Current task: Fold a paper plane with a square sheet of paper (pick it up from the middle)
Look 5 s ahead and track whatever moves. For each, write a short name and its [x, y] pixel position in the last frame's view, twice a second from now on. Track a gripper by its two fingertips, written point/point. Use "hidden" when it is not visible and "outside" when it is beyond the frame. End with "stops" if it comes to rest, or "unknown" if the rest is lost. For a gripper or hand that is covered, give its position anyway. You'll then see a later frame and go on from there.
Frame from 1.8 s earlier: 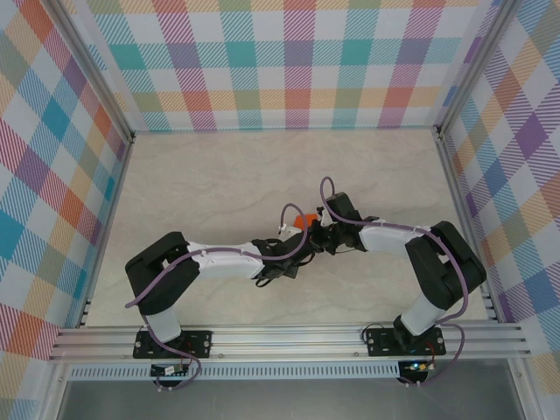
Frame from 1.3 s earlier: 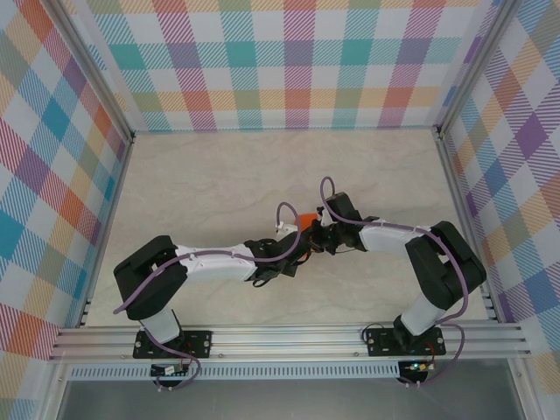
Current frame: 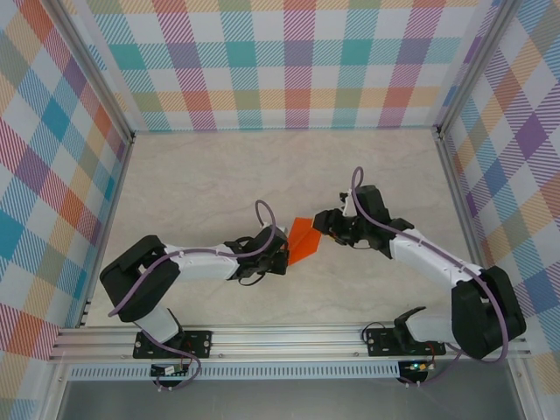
robot's right gripper: [312, 225]/[320, 231] [305, 245]/[307, 246] [291, 241]/[292, 242] [294, 240]/[295, 241] [301, 240]/[303, 241] [301, 241]/[303, 242] [297, 238]/[298, 239] [297, 238]/[298, 240] [303, 227]/[305, 229] [296, 236]/[297, 237] [295, 235]/[296, 236]

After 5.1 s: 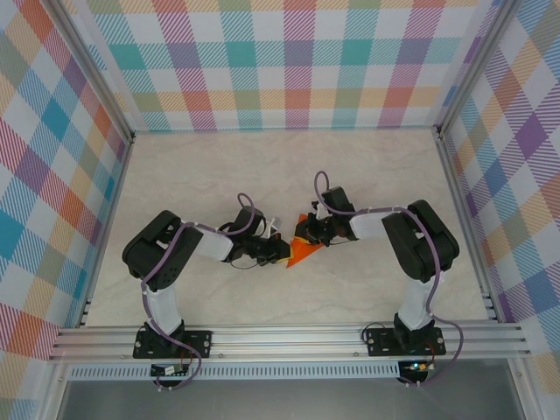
robot's left gripper: [292, 255]/[292, 255] [292, 256]/[294, 254] [290, 257]/[291, 257] [290, 261]/[291, 260] [290, 262]/[290, 262] [290, 265]/[290, 265] [289, 265]/[290, 265] [289, 266]/[289, 266] [287, 268]/[288, 268] [286, 267]/[286, 267] [278, 266]/[283, 265]

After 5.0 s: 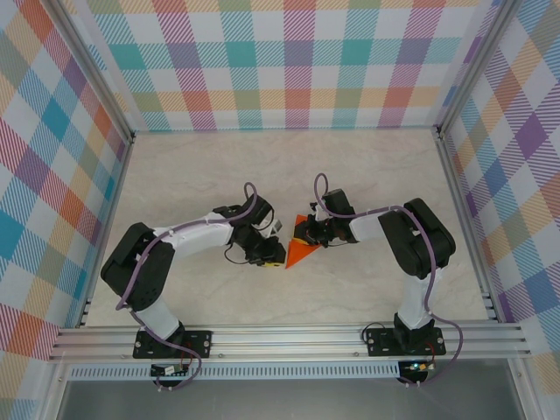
robot's left gripper: [279, 265]/[284, 264] [296, 253]/[299, 252] [291, 261]/[294, 260] [286, 262]/[290, 262] [294, 262]/[298, 261] [286, 272]/[290, 271] [285, 262]/[288, 261] [296, 251]/[298, 251] stops
robot's right gripper: [293, 237]/[294, 238] [293, 237]/[294, 238] [293, 237]/[294, 238] [293, 237]/[294, 238] [293, 237]/[294, 238] [293, 237]/[295, 238] [293, 237]/[294, 238] [293, 237]/[294, 238] [296, 231]/[298, 233] [302, 228]/[305, 229] [299, 236]/[301, 238]

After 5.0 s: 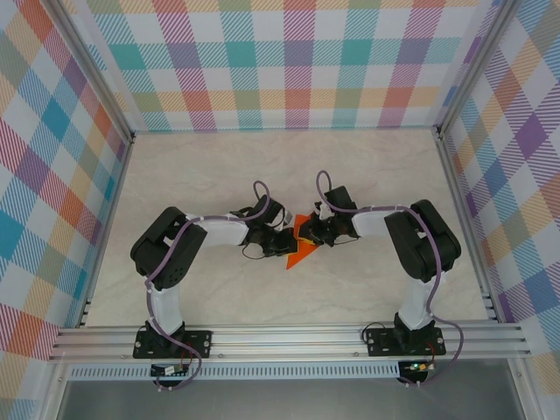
robot's right gripper: [299, 236]/[301, 238] [307, 225]/[309, 227] [314, 216]/[316, 218] [323, 202]/[326, 204] [301, 228]/[303, 229] [305, 228]/[307, 229] [319, 212]/[322, 214] [307, 215]/[308, 216] [303, 232]/[304, 233] stops

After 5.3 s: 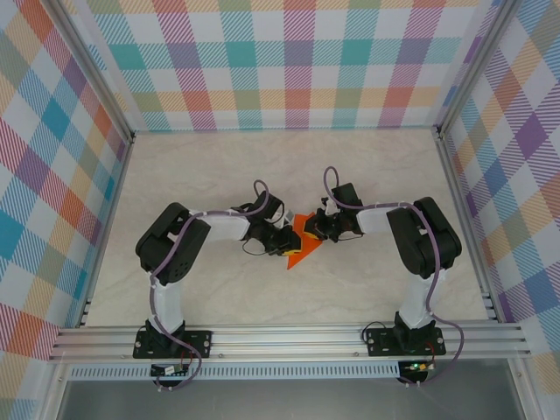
robot's left gripper: [298, 252]/[301, 250] [290, 267]/[294, 266] [283, 270]/[287, 269] [288, 241]/[293, 240] [291, 244]/[295, 243] [292, 242]/[296, 241] [292, 243]/[296, 242] [292, 242]/[297, 241] [292, 244]/[296, 243] [292, 243]/[296, 242] [296, 237]/[297, 237]
robot's right gripper: [303, 232]/[304, 233] [303, 232]/[304, 233] [302, 231]/[304, 233] [313, 224]/[321, 228] [316, 235]/[325, 240] [315, 235]/[324, 240] [315, 236]/[324, 241] [314, 236]/[323, 242] [313, 232]/[322, 239] [312, 229]/[321, 236] [301, 225]/[303, 227]

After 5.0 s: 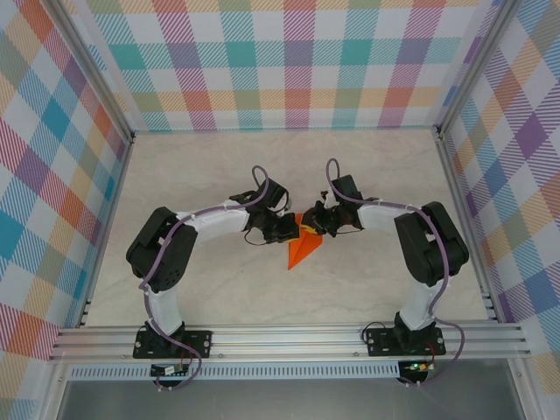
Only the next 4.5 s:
robot's left gripper: [296, 237]/[297, 237] [300, 240]/[301, 240] [301, 251]/[302, 251] [297, 253]/[298, 253] [295, 256]/[295, 256] [294, 256]/[295, 256] [294, 243]/[298, 242] stops
robot's right gripper: [300, 225]/[302, 227] [298, 228]/[300, 230] [298, 227]/[300, 229] [300, 224]/[303, 226] [304, 214]/[307, 216] [312, 208]/[316, 210] [315, 230]/[322, 236] [314, 233]/[322, 240] [311, 230]/[318, 237] [313, 232]/[321, 240]

